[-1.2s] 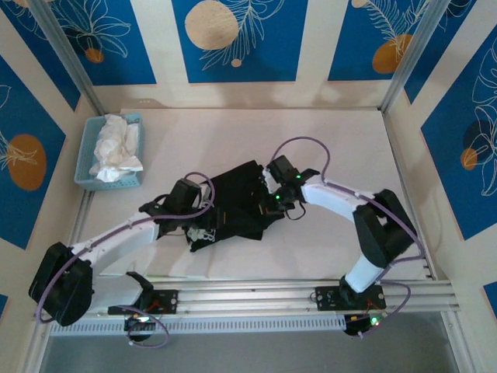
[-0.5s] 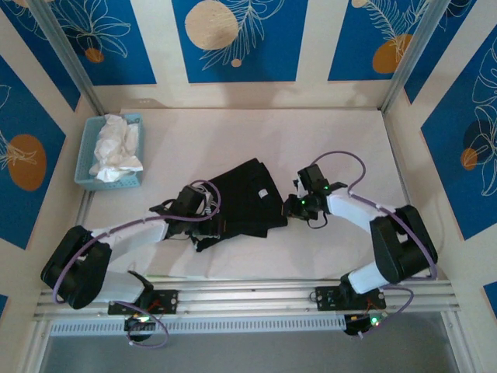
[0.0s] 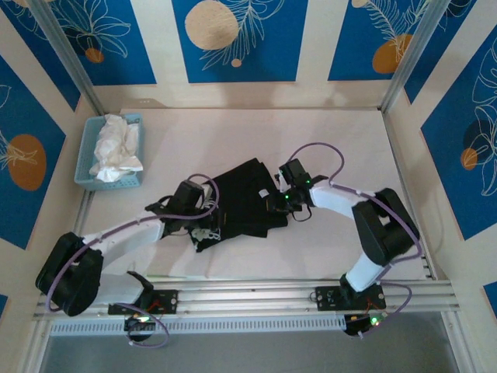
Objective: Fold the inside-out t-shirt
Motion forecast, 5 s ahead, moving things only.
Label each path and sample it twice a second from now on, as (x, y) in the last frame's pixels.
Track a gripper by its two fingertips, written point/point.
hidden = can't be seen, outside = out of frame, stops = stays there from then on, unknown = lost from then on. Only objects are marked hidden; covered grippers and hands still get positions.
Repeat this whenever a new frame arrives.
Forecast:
black printed t-shirt: (238, 205) (239, 204) (241, 204) (240, 207) (238, 210) (238, 210) (240, 202) (249, 166) (250, 124) (252, 197) (253, 194)
robot's left gripper: (203, 216)/(221, 218) (190, 195)/(208, 192) (201, 226)/(218, 225) (195, 191)/(215, 187) (203, 175)/(219, 171) (211, 175)/(219, 173) (221, 172)/(221, 172) (222, 131)/(222, 131) (218, 115)/(218, 115) (226, 186)/(226, 185) (229, 174)/(229, 173)
robot's right gripper: (271, 206)/(276, 206) (267, 208)/(277, 209) (260, 183)/(268, 185) (265, 163)/(282, 165) (261, 170)/(277, 173) (256, 173)/(266, 176) (260, 172)/(261, 172) (264, 125)/(265, 125) (271, 110)/(272, 110) (273, 190)/(274, 190) (277, 175)/(278, 175)

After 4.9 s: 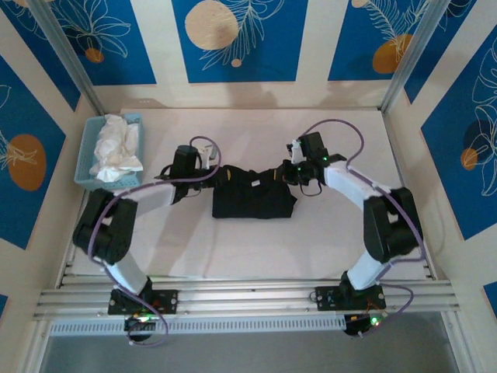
black printed t-shirt: (253, 194) (254, 192) (255, 191) (255, 190) (280, 181) (344, 162) (360, 162) stops
robot's left gripper: (228, 175)/(229, 175) (223, 174)/(233, 173) (215, 182)/(229, 180) (224, 190)/(227, 190) (213, 189)/(226, 186) (204, 191)/(218, 188) (200, 191)/(214, 188) (166, 182)/(193, 181) (143, 188)/(172, 186) (143, 177)/(171, 178) (145, 176)/(172, 177)
robot's right gripper: (277, 176)/(278, 177) (279, 174)/(289, 176) (280, 184)/(297, 191) (270, 188)/(281, 193) (291, 178)/(292, 178) (365, 156)/(367, 155) (372, 144)/(392, 139) (322, 141)/(353, 134) (321, 188)/(349, 189) (322, 175)/(349, 177) (318, 175)/(344, 176)

